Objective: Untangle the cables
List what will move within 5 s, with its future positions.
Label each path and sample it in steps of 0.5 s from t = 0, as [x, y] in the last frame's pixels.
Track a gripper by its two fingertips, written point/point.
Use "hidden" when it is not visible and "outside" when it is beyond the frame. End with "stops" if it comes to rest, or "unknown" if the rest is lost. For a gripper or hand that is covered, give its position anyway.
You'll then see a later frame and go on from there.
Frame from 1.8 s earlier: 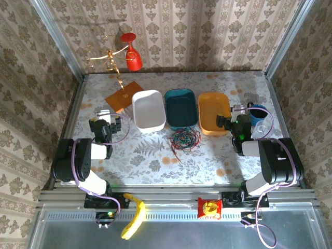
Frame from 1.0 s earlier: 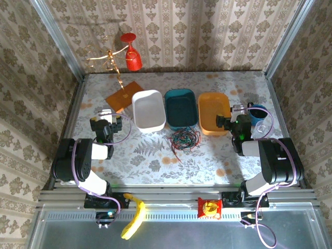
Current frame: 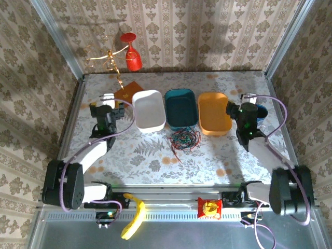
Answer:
black cable: [186, 139] [186, 139] [186, 139] [186, 139] [186, 139] [186, 139] [186, 139] [187, 138] [193, 135] [200, 129] [201, 135]
black cable: [185, 141] [185, 141] [185, 141] [185, 141] [185, 141] [185, 141] [185, 141] [186, 140] [191, 138] [196, 136] [197, 141]
robot's left gripper: [97, 103]/[117, 102] [154, 115]/[172, 120] [162, 123]/[179, 127] [164, 125]/[179, 129] [167, 126]/[181, 131] [163, 123]/[179, 128] [163, 126]/[178, 131] [168, 131]/[181, 138] [181, 136]/[182, 136] [174, 135]/[175, 135] [174, 135]/[174, 136]
robot's right gripper: [232, 103]/[247, 105] [183, 138]/[194, 131] [185, 143]/[194, 137] [189, 138]/[190, 137] [191, 131]/[198, 129] [190, 139]/[197, 137] [192, 140]/[192, 140] [195, 135]/[195, 135] [198, 132]/[198, 132] [215, 125]/[215, 125] [209, 136]/[210, 136]

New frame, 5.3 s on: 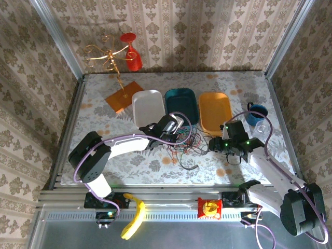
black cable: [199, 142] [201, 144] [201, 143] [202, 142] [206, 136] [218, 120] [233, 93] [231, 93] [220, 106] [214, 115] [214, 115]
black cable: [197, 146] [198, 147] [199, 147] [200, 148] [200, 148] [203, 146] [210, 148] [214, 149] stops
robot's right gripper: [210, 146]/[215, 147] [212, 141]/[221, 143] [210, 139]/[219, 140] [207, 135]/[216, 135] [213, 131]/[214, 131] [232, 107]/[232, 107] [256, 78]/[257, 78] [259, 65]/[259, 65] [238, 90]/[238, 90] [232, 101]/[232, 101] [229, 110]/[230, 110]

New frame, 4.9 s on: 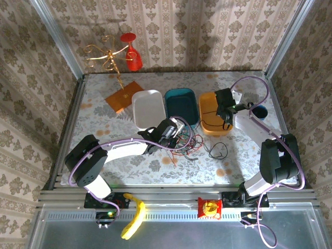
black cable: [214, 118] [217, 104] [216, 110] [214, 115] [213, 119] stops
black cable: [215, 150] [215, 150] [215, 150] [215, 150] [215, 150] [215, 150] [215, 150] [215, 151] [219, 144] [236, 113] [250, 105]
green cable: [186, 141] [186, 141] [186, 141] [186, 141] [186, 141] [186, 141] [186, 141] [186, 141] [186, 142] [203, 140] [242, 137]
robot's right gripper: [230, 110]/[230, 110] [233, 84]/[234, 84] [242, 79]/[242, 79] [231, 99]/[231, 99] [221, 115]/[225, 117] [226, 118]/[233, 120] [225, 150]/[231, 152] [225, 152]/[228, 154] [234, 144]/[234, 144] [266, 105]/[266, 106] [264, 92]/[264, 92]

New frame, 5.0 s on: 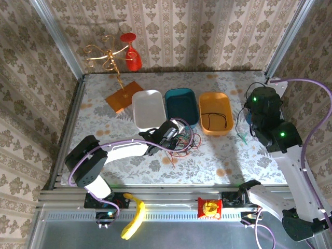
black cable: [250, 105] [238, 106] [230, 109] [222, 112] [214, 114] [214, 113] stops
black cable: [187, 142] [187, 142] [187, 142] [187, 142] [187, 142] [188, 142] [188, 141] [189, 141] [202, 130] [232, 109] [253, 94]
green cable: [242, 137] [227, 150] stops
robot's right gripper: [264, 92]/[264, 92] [257, 93]/[258, 93] [246, 81]/[246, 81] [223, 103]/[224, 103] [227, 111]/[228, 112] [221, 112]/[227, 114] [195, 133]/[200, 133] [195, 133]/[195, 132] [221, 107]/[222, 107] [255, 99]/[255, 99] [271, 84]/[271, 84]

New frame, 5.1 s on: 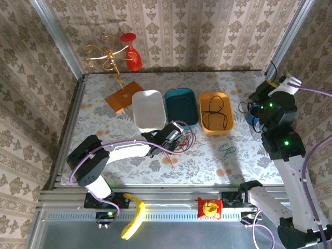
black cable: [256, 91] [232, 83] [225, 90] [217, 106] [216, 112] stops
black cable: [182, 143] [182, 143] [182, 143] [182, 143] [182, 143] [182, 143] [183, 143] [183, 143] [188, 141] [207, 133] [227, 125]
robot's right gripper: [267, 82]/[268, 82] [250, 71]/[250, 71] [237, 75]/[237, 75] [229, 97]/[229, 97] [223, 107]/[223, 107] [213, 112]/[219, 113] [216, 106]/[224, 107] [188, 142]/[194, 142] [186, 141]/[188, 141] [199, 127]/[199, 127] [243, 116]/[243, 116]

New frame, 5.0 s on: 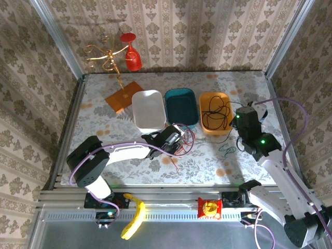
black cable: [227, 125] [228, 105] [229, 102] [221, 106] [220, 107] [214, 113] stops
robot's left gripper: [173, 142]/[174, 143] [173, 143]/[174, 143] [173, 143]/[174, 143] [173, 143]/[174, 143] [173, 143]/[174, 143] [173, 143]/[174, 143] [173, 143]/[174, 143] [174, 144]/[174, 144] [176, 139]/[185, 148] [179, 135]/[188, 145] [179, 134]/[189, 144]
robot's right gripper: [242, 116]/[243, 116] [247, 99]/[247, 99] [251, 91]/[251, 91] [244, 91]/[244, 91] [240, 92]/[240, 92] [221, 112]/[221, 112] [218, 116]/[222, 117] [227, 116]/[233, 119] [231, 149]/[237, 152] [226, 155]/[231, 157] [226, 154]/[226, 154]

